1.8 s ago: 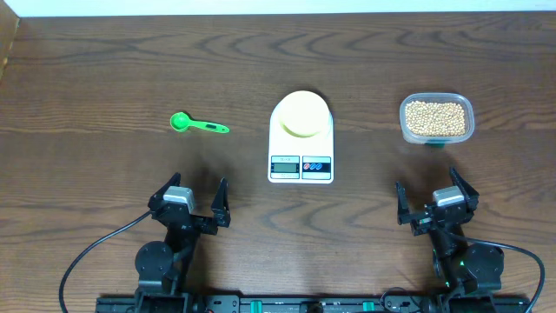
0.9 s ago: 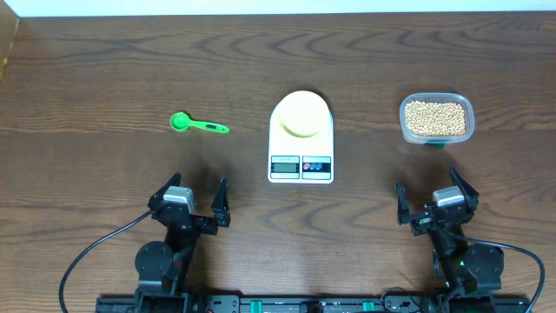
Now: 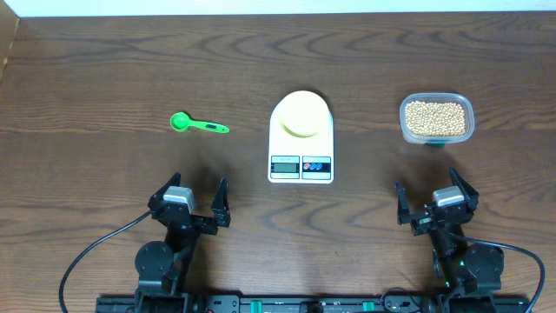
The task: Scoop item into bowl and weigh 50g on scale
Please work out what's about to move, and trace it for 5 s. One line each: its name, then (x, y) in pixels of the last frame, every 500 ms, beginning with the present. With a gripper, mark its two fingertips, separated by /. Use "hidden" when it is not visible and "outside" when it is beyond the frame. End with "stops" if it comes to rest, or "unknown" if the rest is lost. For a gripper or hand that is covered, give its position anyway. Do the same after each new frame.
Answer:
robot's left gripper: (180, 173)/(224, 181) (180, 173)/(224, 181) (182, 166)/(226, 177) (146, 83)/(197, 79) (135, 109)/(180, 100) (124, 134)/(163, 121) (135, 131)/(170, 122) (139, 128)/(174, 121) (139, 126)/(174, 119) (144, 125)/(178, 119) (157, 122)/(167, 120)
robot's right gripper: (399, 183)/(447, 170) (399, 183)/(447, 170) (399, 183)/(448, 167) (415, 132)/(469, 116) (365, 109)/(398, 99) (327, 115)/(358, 102) (311, 110)/(349, 98) (302, 109)/(343, 99) stops

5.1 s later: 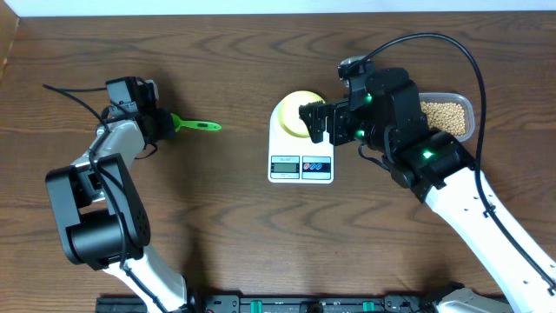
green measuring scoop: (189, 123) (190, 123) (186, 89) (231, 96) (271, 102) (283, 103) (287, 104) (346, 99) hidden hidden hidden
robot's left gripper: (160, 121)/(164, 121) (162, 123)/(163, 122) (161, 91)/(162, 91) (217, 87)/(218, 87) (247, 93)/(249, 93) (261, 92)/(262, 92) (260, 92)/(266, 93) (264, 92)/(279, 96) (300, 150)/(317, 160) (313, 170)/(330, 183) (308, 164)/(327, 177)
robot's right gripper: (301, 110)/(342, 100) (302, 109)/(343, 99) (305, 109)/(346, 101) (277, 119)/(307, 102) (280, 121)/(300, 103) (288, 114)/(292, 110) (296, 106)/(296, 106) (343, 105)/(343, 105) (419, 103)/(419, 103) (438, 115)/(438, 115) (437, 119)/(437, 119)

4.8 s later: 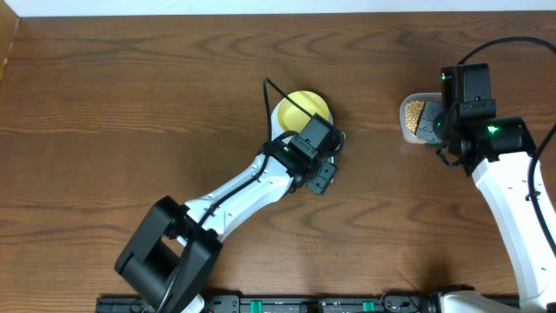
robot's left gripper: (310, 163)/(328, 176) (308, 162)/(329, 177) (310, 161)/(331, 176) (310, 167)/(330, 181) (310, 167)/(330, 181) (310, 167)/(330, 182) (305, 157)/(328, 173) (258, 165)/(285, 181) (241, 165)/(274, 182) (238, 165)/(283, 190) (237, 166)/(283, 191)
robot's right gripper: (438, 119)/(438, 119) (434, 120)/(434, 120) (434, 120)/(434, 120) (434, 122)/(434, 122) (434, 121)/(434, 121) (434, 121)/(434, 121) (434, 121)/(434, 121) (435, 124)/(435, 124) (442, 128)/(442, 128) (454, 129)/(454, 129) (457, 124)/(457, 124)

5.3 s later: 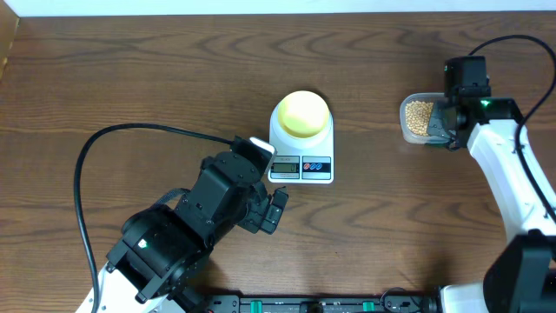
green measuring scoop: hidden hidden hidden (449, 129) (450, 125) (457, 115) (453, 106) (409, 104) (364, 103) (325, 102) (309, 103)
robot's right gripper: (453, 126)/(453, 126) (436, 129)/(436, 129) (442, 130)/(442, 130) (446, 129)/(446, 129) (454, 126)/(454, 126) (471, 122)/(471, 122) (478, 111)/(478, 111) (444, 100)/(444, 100) (373, 99)/(373, 99) (336, 106)/(336, 106) (322, 105)/(322, 105)

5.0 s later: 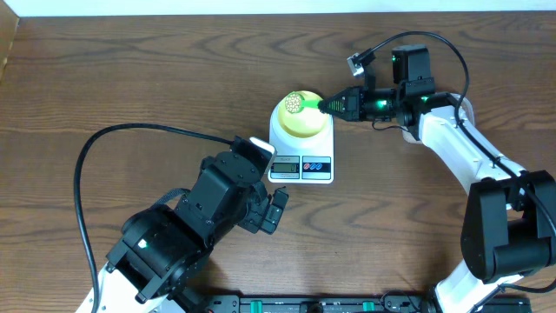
green measuring scoop: (309, 103) (311, 104) (312, 105) (303, 101) hidden hidden hidden hidden (443, 126) (447, 127) (448, 122)
robot's right gripper: (322, 105)/(322, 105) (329, 116)/(329, 116) (322, 106)/(322, 106) (309, 111)/(309, 111) (315, 107)/(315, 107) (424, 96)/(424, 96) (463, 100)/(463, 100) (447, 112)/(447, 112) (435, 125)/(435, 125) (443, 127)/(443, 127) (455, 121)/(455, 121)

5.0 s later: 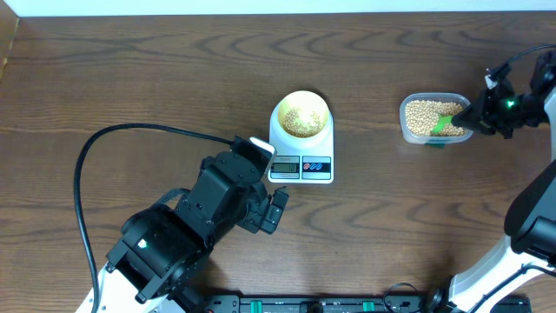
green measuring scoop: (448, 122) (450, 127) (457, 115) (437, 99) (407, 92) (361, 98) (314, 104) (313, 107) hidden hidden hidden
robot's right gripper: (455, 121)/(455, 121) (461, 130)/(461, 130) (472, 122)/(472, 122) (474, 104)/(474, 104) (407, 100)/(407, 100) (356, 102)/(356, 102) (327, 106)/(327, 106) (326, 107)/(326, 107) (320, 104)/(320, 104) (315, 106)/(315, 106) (330, 99)/(330, 99)

